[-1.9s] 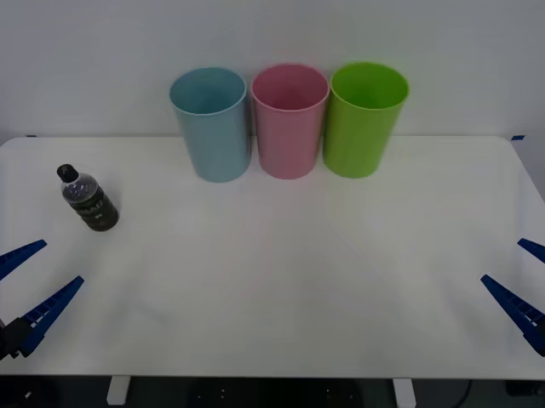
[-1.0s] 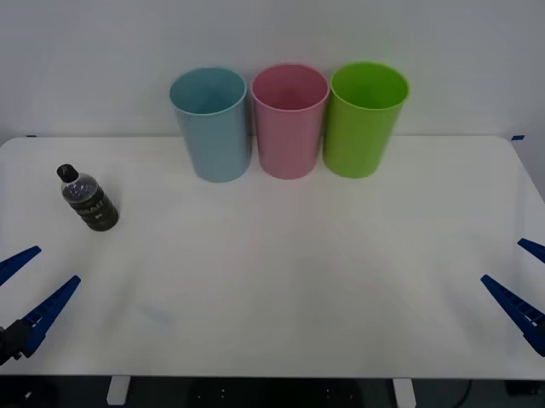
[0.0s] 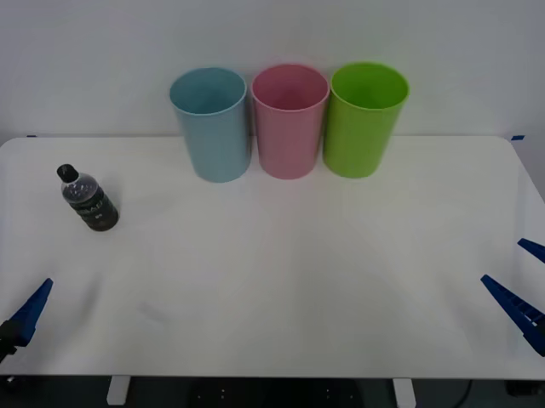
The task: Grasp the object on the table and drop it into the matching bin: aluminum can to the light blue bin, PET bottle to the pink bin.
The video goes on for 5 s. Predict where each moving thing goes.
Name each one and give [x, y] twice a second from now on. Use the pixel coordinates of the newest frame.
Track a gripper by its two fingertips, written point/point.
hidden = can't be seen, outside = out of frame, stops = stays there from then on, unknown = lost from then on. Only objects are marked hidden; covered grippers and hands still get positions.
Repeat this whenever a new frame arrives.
plastic bottle with black cap: [89, 201] [89, 201] [89, 201] [89, 201] [89, 201] [89, 201] [89, 201] [90, 201] [91, 199] [93, 194] [93, 174]
robot's left gripper: [47, 282]/outside [47, 270]/outside [70, 252]/[24, 252] [90, 234]/[45, 233] [100, 219]/[55, 218] [103, 206]/[59, 206] [111, 196]/[67, 197] [109, 195]/[75, 195] [96, 195]/[87, 195] [102, 191]/[93, 191] [104, 172]/[95, 172]

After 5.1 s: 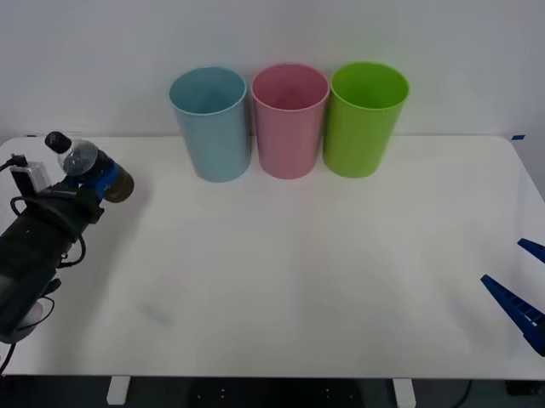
plastic bottle with black cap: [93, 168] [92, 128] [116, 86] [178, 56] [238, 41] [280, 32] [292, 30] [293, 54] [294, 116] [295, 133] [295, 133]
robot's left gripper: [104, 164]/[95, 164] [105, 123]/[97, 123] [131, 80]/[123, 80] [192, 51]/[183, 49] [251, 36]/[242, 34] [291, 30]/[281, 27] [302, 26]/[292, 24] [310, 26]/[283, 20] [312, 23]/[263, 16] [291, 29]/[246, 24] [252, 51]/[209, 42]

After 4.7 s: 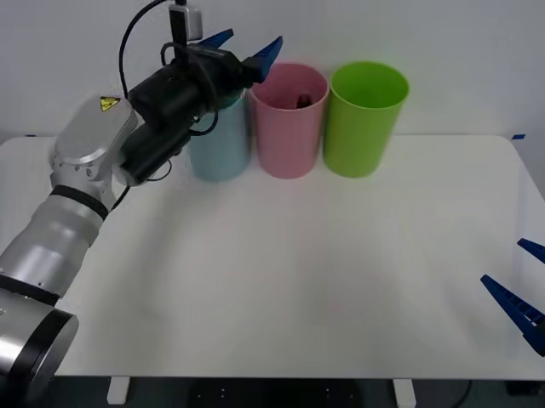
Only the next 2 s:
robot's left gripper: [276, 38]/[231, 31] [228, 68]/[186, 57] [171, 120]/[131, 99] [95, 186]/[55, 156] [48, 229]/[5, 198]

